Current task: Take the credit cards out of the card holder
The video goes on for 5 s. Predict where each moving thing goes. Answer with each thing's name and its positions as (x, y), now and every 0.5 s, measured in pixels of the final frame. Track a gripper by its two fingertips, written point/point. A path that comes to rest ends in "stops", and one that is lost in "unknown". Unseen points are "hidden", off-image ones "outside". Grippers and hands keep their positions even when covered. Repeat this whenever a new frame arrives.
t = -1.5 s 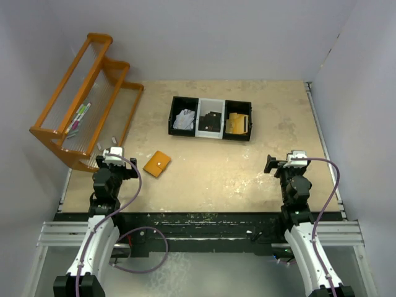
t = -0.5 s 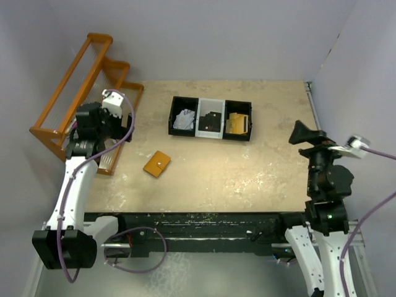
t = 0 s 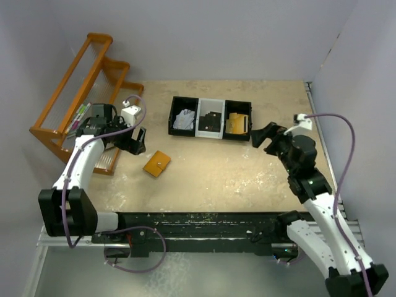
orange card holder: (157, 164) (158, 164) (158, 165) (163, 163) (172, 155) (178, 149) (181, 149) (183, 150) (183, 147) (178, 140) (173, 136)
robot's left gripper: (129, 141)/(145, 149) (141, 152)/(155, 162) (147, 159)/(158, 168) (158, 160)/(159, 161) (168, 149)/(168, 150) (174, 147)/(174, 148) (174, 145)/(175, 146) (175, 147)/(177, 160) (178, 155)/(178, 156) (173, 147)/(174, 148) (169, 142)/(170, 143)
robot's right gripper: (251, 131)/(270, 136) (218, 141)/(238, 142) (208, 145)/(228, 143) (210, 154)/(229, 152) (194, 150)/(208, 143) (186, 141)/(193, 132) (183, 139)/(183, 138) (187, 146)/(187, 145) (185, 138)/(185, 137) (189, 117)/(202, 111) (177, 136)/(189, 127)

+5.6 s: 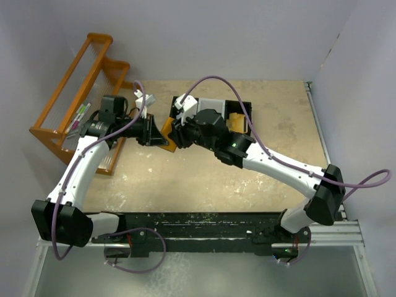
robot's right gripper: (168, 135)/(174, 130) (167, 137)/(175, 132) (170, 134)/(176, 131) (168, 135)/(177, 130) (170, 133)/(170, 133) (178, 132)/(178, 132) (185, 129)/(198, 125) (168, 128)/(182, 122) (162, 130)/(169, 127) (167, 129)/(167, 129) (182, 128)/(182, 128)

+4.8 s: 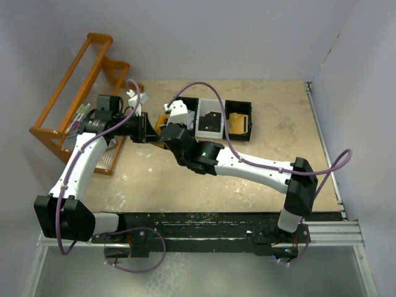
orange card holder: (164, 132) (164, 133) (165, 133) (166, 134) (167, 135) (168, 137) (178, 141) (189, 147) (181, 153) (173, 165) (176, 169)
robot's left gripper: (161, 139)/(162, 140) (160, 140)/(162, 140) (162, 140)/(163, 141) (163, 141)/(164, 142) (164, 140)/(164, 141) (164, 141)/(164, 142) (155, 132)/(164, 140) (156, 135)/(163, 146) (162, 142)/(164, 157) (169, 142)/(167, 167) (173, 141)/(170, 168)
robot's right gripper: (169, 129)/(169, 129) (192, 131)/(192, 131) (187, 117)/(204, 116) (169, 131)/(179, 128) (170, 143)/(174, 141) (178, 143)/(179, 143) (183, 137)/(183, 137) (186, 143)/(187, 143) (179, 157)/(179, 157) (174, 164)/(174, 164) (169, 167)/(169, 167)

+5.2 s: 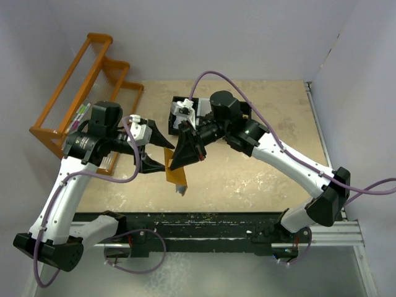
orange card holder: (176, 171) (185, 169) (190, 169) (193, 157) (194, 151) (194, 150) (193, 147) (191, 147) (191, 148) (191, 143) (190, 141)
robot's left gripper: (175, 147)/(171, 168) (173, 157)/(172, 163) (171, 157)/(171, 157) (177, 153)/(177, 153) (178, 153)/(178, 153) (178, 153)/(178, 153) (180, 144)/(179, 156) (181, 145)/(181, 149) (182, 146)/(182, 146) (180, 139)/(180, 139) (180, 138)/(180, 138)
robot's right gripper: (170, 167)/(169, 167) (171, 166)/(171, 166) (181, 150)/(180, 136) (204, 147)/(205, 131) (202, 146)/(201, 131) (197, 138)/(196, 134) (197, 138)/(197, 138) (192, 131)/(192, 131) (197, 152)/(194, 148) (207, 165)/(204, 157) (202, 158)/(203, 153)

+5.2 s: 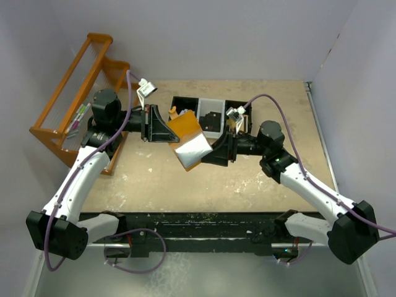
orange card holder: (190, 140) (190, 142) (190, 142) (189, 142) (189, 142) (190, 143) (189, 144) (188, 139) (189, 138) (189, 131) (189, 131)
robot's left gripper: (180, 138)/(180, 138) (179, 139)/(179, 139) (179, 139)/(179, 139) (179, 139)/(179, 139) (179, 140)/(179, 140) (180, 140)/(179, 141) (168, 127)/(169, 137) (172, 135)/(173, 143) (175, 136)/(175, 136) (175, 130)/(175, 130) (174, 130)/(174, 130)
robot's right gripper: (202, 159)/(203, 153) (204, 162)/(203, 155) (202, 154)/(203, 149) (199, 142)/(201, 136) (196, 135)/(195, 130) (191, 136)/(190, 135) (192, 134)/(192, 134) (191, 131)/(191, 131) (191, 131)/(192, 131) (200, 155)/(199, 151) (200, 150)/(201, 149)

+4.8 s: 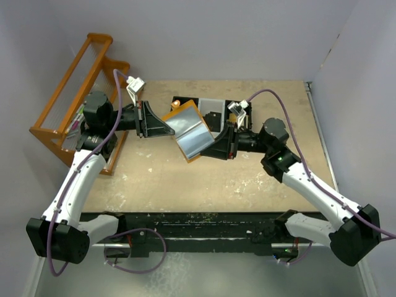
orange card holder: (189, 131) (189, 131) (189, 132) (188, 131) (188, 131) (188, 132) (189, 134) (193, 139) (191, 142) (189, 145) (189, 146)
robot's left gripper: (175, 130)/(175, 130) (174, 130)/(174, 130) (174, 131)/(174, 131) (174, 131)/(174, 131) (174, 131)/(174, 131) (174, 132)/(174, 132) (174, 132)/(174, 132) (172, 127)/(172, 131) (168, 128)/(171, 136) (178, 140)/(179, 146) (179, 142)/(179, 142)
robot's right gripper: (201, 152)/(201, 150) (200, 150)/(200, 148) (202, 153)/(201, 150) (202, 146)/(203, 144) (202, 143)/(202, 140) (198, 131)/(200, 128) (193, 123)/(193, 121) (195, 129)/(195, 129) (195, 132)/(195, 132) (186, 136)/(186, 136) (186, 137)/(187, 132)

